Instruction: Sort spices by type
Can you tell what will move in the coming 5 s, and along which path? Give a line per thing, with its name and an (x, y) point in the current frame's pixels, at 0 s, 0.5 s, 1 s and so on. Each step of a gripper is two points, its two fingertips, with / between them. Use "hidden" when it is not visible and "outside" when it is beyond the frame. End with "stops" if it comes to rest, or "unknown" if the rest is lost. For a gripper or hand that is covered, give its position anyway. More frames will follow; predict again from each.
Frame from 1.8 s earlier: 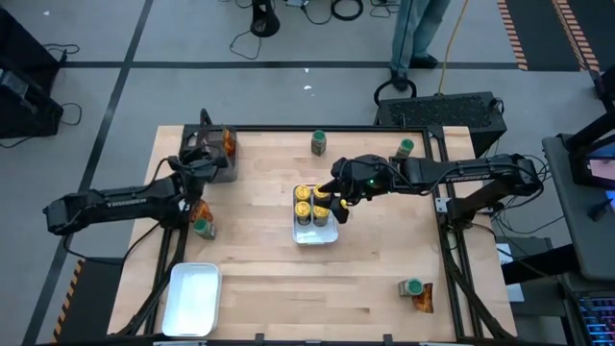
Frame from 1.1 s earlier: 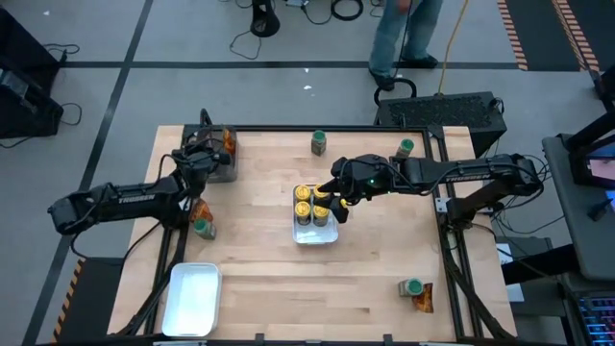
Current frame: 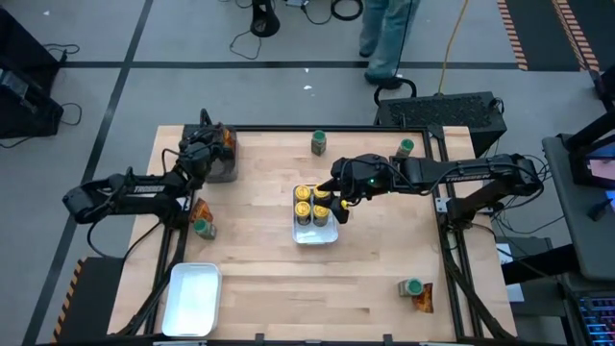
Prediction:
robot's left gripper: (215, 132)/(219, 132) (218, 131)/(229, 132) (217, 129)/(227, 130) (235, 123)/(243, 128) (257, 150)/(263, 159) (271, 163)/(275, 175) (275, 177)/(277, 189) (276, 185)/(276, 198) (275, 182)/(276, 195) (274, 175)/(276, 187) (272, 170)/(276, 182)
robot's right gripper: (313, 201)/(317, 189) (313, 201)/(317, 189) (313, 201)/(317, 189) (315, 188)/(320, 178) (317, 183)/(324, 174) (342, 201)/(351, 193) (355, 236)/(366, 231) (399, 273)/(414, 269) (419, 297)/(435, 293) (417, 305)/(432, 300) (417, 300)/(430, 295)

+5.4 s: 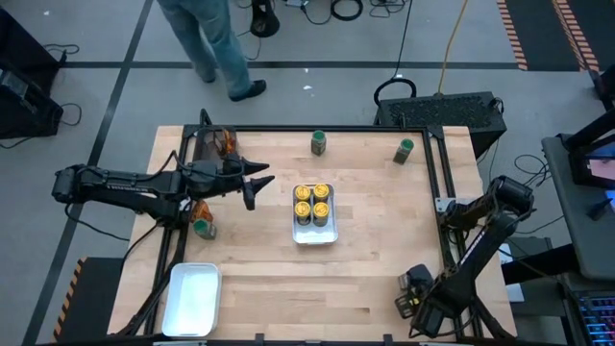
orange spice packet: hidden hidden (413, 318) (379, 292) (335, 218) (309, 148) (300, 134) (301, 146) (302, 159) (303, 165) (304, 168)
robot's right gripper: (415, 304)/(427, 300) (423, 308)/(424, 308) (420, 324)/(420, 324) (375, 297)/(375, 297) (330, 228)/(330, 228) (309, 142)/(309, 142) (291, 137)/(291, 137) (299, 162)/(300, 161) (303, 163)/(303, 163) (301, 162)/(304, 157) (303, 162)/(308, 156)

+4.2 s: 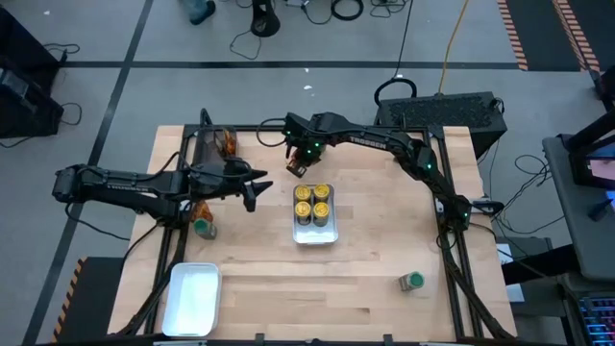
orange spice packet: (303, 163) (303, 166) (304, 169) (305, 171) (305, 171) (306, 171) (305, 171) (304, 169) (301, 170) (297, 171) (290, 178)
robot's left gripper: (268, 174)/(273, 183) (269, 176)/(274, 185) (268, 174)/(273, 183) (277, 166)/(281, 177) (291, 174)/(293, 186) (299, 178)/(300, 189) (299, 181)/(299, 193) (303, 183)/(304, 194) (299, 189)/(299, 192) (295, 186)/(295, 186) (291, 173)/(291, 173)
robot's right gripper: (301, 160)/(303, 159) (299, 161)/(304, 156) (307, 159)/(311, 153) (322, 163)/(326, 156) (351, 155)/(357, 148) (382, 161)/(390, 155) (391, 180)/(398, 176) (388, 182)/(396, 178) (387, 187)/(394, 182) stops

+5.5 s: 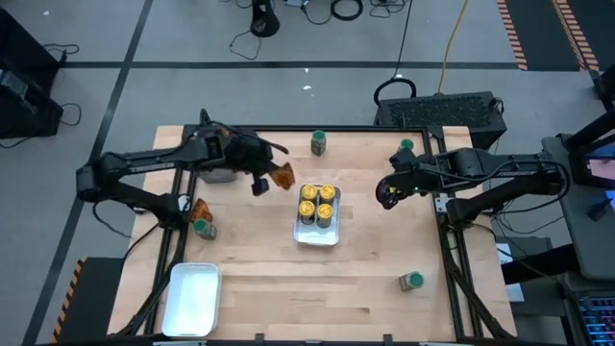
orange spice packet: (281, 175) (239, 150) (220, 148) (214, 150) (213, 157) (213, 165) (215, 164) (218, 162) stops
robot's left gripper: (277, 167)/(277, 167) (236, 144)/(236, 144) (212, 147)/(212, 147) (200, 148)/(200, 148) (202, 156)/(202, 156) (200, 162)/(200, 162) (200, 159)/(200, 159) (211, 154)/(211, 154) (212, 155)/(212, 155) (218, 158)/(218, 158) (221, 158)/(223, 158)
robot's right gripper: (379, 185)/(386, 180) (370, 184)/(376, 178) (369, 183)/(375, 177) stops

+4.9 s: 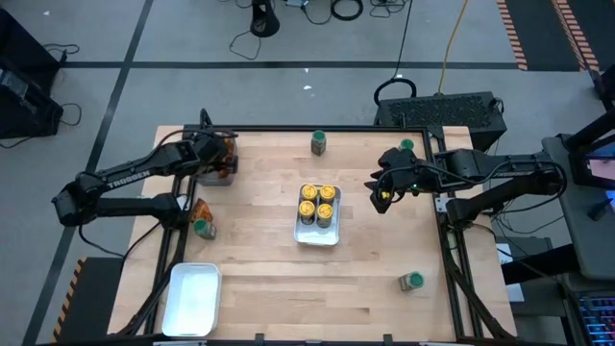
orange spice packet: (201, 212) (201, 212) (201, 212) (201, 212) (201, 212) (201, 212) (200, 212) (200, 212) (205, 200) (210, 187) (208, 172)
robot's left gripper: (220, 159)/(221, 159) (219, 157)/(225, 158) (215, 159)/(223, 162) (194, 191)/(203, 195) (192, 198)/(200, 203) (190, 202)/(198, 208) (191, 206)/(198, 211) (194, 207)/(195, 207) (197, 201)/(197, 201) (201, 187)/(201, 187) (197, 164)/(197, 164)

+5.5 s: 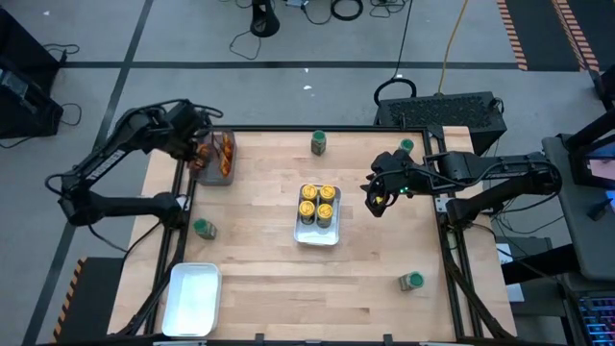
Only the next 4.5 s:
orange spice packet: (200, 157) (204, 160) (208, 164) (212, 167) stops
robot's left gripper: (192, 155)/(192, 155) (196, 154)/(196, 154) (202, 160)/(202, 160) (206, 163)/(206, 163) (210, 163)/(210, 163) (209, 161)/(214, 164) (205, 161)/(212, 166) (203, 147)/(211, 152) (222, 150)/(228, 155) (259, 160)/(261, 169)
robot's right gripper: (361, 187)/(366, 179) (361, 186)/(366, 179) (361, 186)/(366, 179) (361, 186)/(366, 179) (361, 186)/(365, 179) (361, 186)/(365, 179) (357, 185)/(362, 178) (355, 185)/(360, 177) (347, 177)/(352, 170) (329, 178)/(334, 171)

